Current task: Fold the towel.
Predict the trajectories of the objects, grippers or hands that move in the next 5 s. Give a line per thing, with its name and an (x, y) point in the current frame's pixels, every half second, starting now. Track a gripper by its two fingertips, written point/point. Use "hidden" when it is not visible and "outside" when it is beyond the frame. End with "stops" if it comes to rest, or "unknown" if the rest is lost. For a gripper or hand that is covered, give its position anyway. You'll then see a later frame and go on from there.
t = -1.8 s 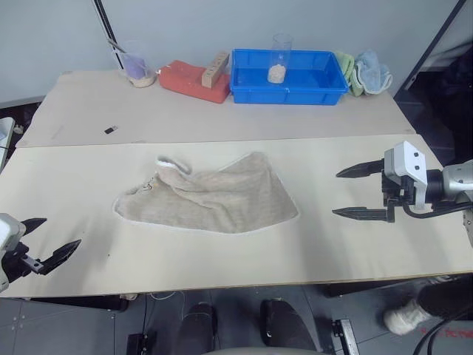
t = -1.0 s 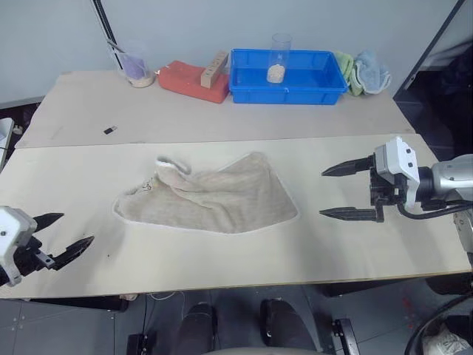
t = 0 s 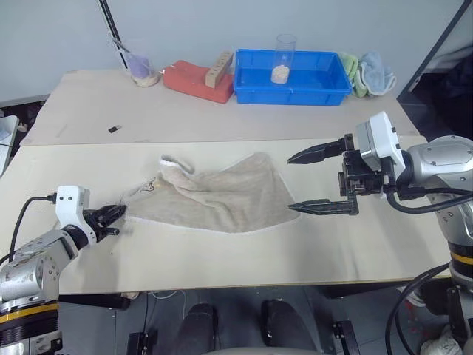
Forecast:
beige towel with white trim: (212, 197) (214, 196) (215, 196) (218, 194) (231, 134) (234, 108) (229, 185) (230, 204) (233, 195) (236, 186) (236, 183)
left gripper: (121, 206)/(126, 206) (126, 204)/(129, 206) (127, 207)/(130, 209) (127, 203)/(129, 205) (126, 108)/(127, 111) (125, 98)/(126, 101) (130, 203)/(132, 205) (139, 230)/(141, 232) (141, 202)/(143, 205) (146, 171)/(148, 174) (137, 152)/(148, 164)
right gripper: (287, 161)/(288, 206) (290, 192)/(290, 228) (291, 209)/(289, 226) (307, 201)/(306, 206) (340, 101)/(339, 105) (348, 103)/(348, 106) (336, 207)/(334, 211) (340, 224)/(337, 228) (333, 195)/(330, 198) (324, 169)/(322, 171) (330, 159)/(319, 166)

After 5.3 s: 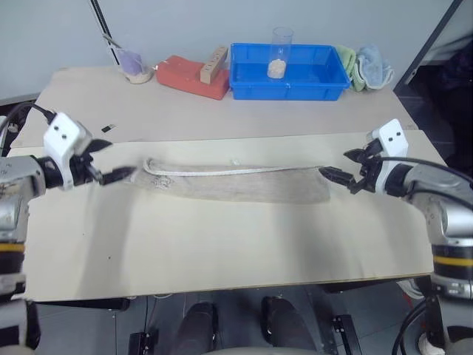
beige towel with white trim: (236, 183) (236, 183) (243, 184) (252, 185) (256, 186) (247, 186) stops
left gripper: (112, 143)/(137, 169) (164, 192)/(172, 229) (174, 189)/(181, 227) (182, 186)/(189, 225) (189, 184)/(196, 223) (183, 181)/(195, 217) (153, 185)/(176, 204) (156, 202)/(180, 202) (170, 194)/(191, 183) (177, 189)/(180, 190) (180, 180)/(183, 182)
right gripper: (343, 154)/(319, 169) (338, 194)/(312, 200) (329, 192)/(310, 196) (321, 186)/(311, 189) (307, 183)/(303, 186) (275, 189)/(268, 196) (264, 175)/(248, 197) (262, 173)/(249, 199) (266, 175)/(259, 209) (270, 174)/(265, 211) (271, 172)/(266, 209)

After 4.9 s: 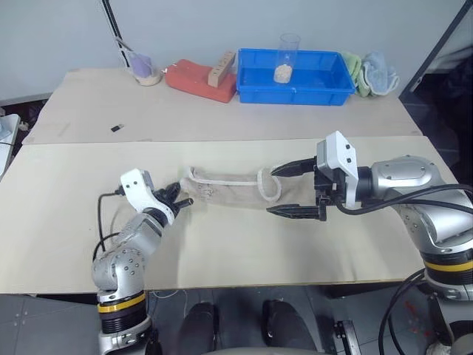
beige towel with white trim: (246, 188) (251, 188) (250, 188) (251, 189) (251, 189) (251, 189) (253, 189) (268, 186) (279, 186) stops
left gripper: (177, 183)/(180, 184) (191, 169)/(194, 171) (211, 158)/(217, 160) (204, 146)/(223, 151) (163, 200)/(186, 189) (184, 192)/(188, 191) (197, 186)/(200, 188) (252, 180)/(260, 188) (304, 179)/(318, 196) (276, 170)/(292, 201) (220, 160)/(225, 199)
right gripper: (271, 173)/(266, 209) (273, 170)/(268, 206) (296, 174)/(289, 209) (309, 172)/(301, 207) (287, 165)/(282, 201) (287, 166)/(285, 202) (292, 168)/(288, 203) (313, 171)/(307, 206) (330, 176)/(320, 211) (324, 172)/(310, 200) (307, 165)/(287, 182)

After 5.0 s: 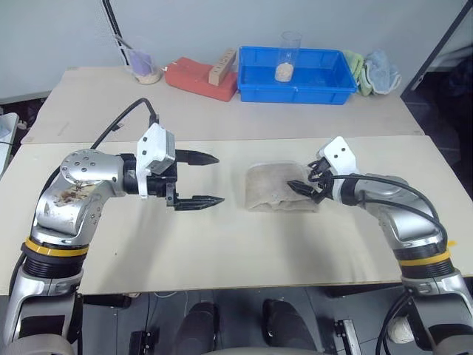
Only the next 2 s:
beige towel with white trim: (282, 186) (285, 180) (299, 156) (302, 157) (305, 158)
left gripper: (220, 160)/(225, 199) (221, 168)/(224, 210) (211, 154)/(220, 195) (189, 147)/(205, 182) (131, 179)/(156, 208)
right gripper: (307, 165)/(287, 182) (302, 173)/(294, 177) (322, 137)/(315, 141) (347, 122)/(323, 130) (341, 154)/(326, 181)

